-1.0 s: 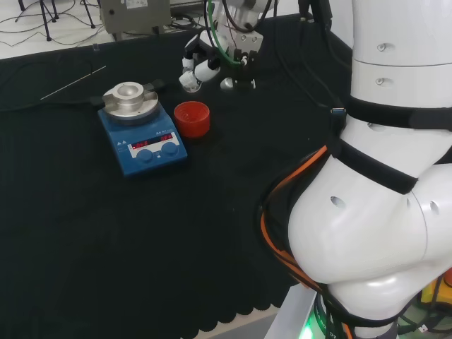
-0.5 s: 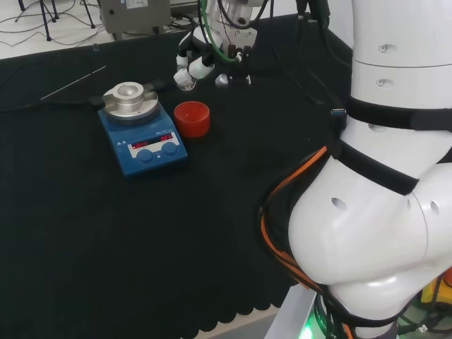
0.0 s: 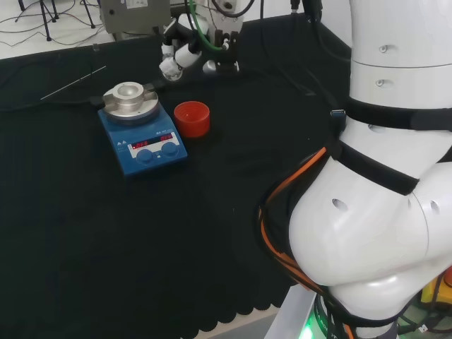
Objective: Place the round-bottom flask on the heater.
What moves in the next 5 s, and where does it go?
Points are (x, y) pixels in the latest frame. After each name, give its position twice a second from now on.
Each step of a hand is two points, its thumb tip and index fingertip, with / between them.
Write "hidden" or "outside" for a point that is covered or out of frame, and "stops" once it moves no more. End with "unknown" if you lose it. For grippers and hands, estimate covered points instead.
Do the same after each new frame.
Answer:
round-bottom glass flask: (170, 69) (151, 68) (138, 71) (126, 75) (114, 79) (122, 75) (126, 76) (126, 82) stops
robot hand: (179, 61)/(168, 56) (161, 58)/(149, 55) (147, 61)/(135, 58) (135, 65)/(123, 62) (122, 69)/(110, 66) (130, 65)/(118, 62) (133, 66)/(121, 63) (132, 70)/(121, 67) (133, 71)/(121, 64) (135, 68)/(121, 55) (138, 65)/(120, 46)

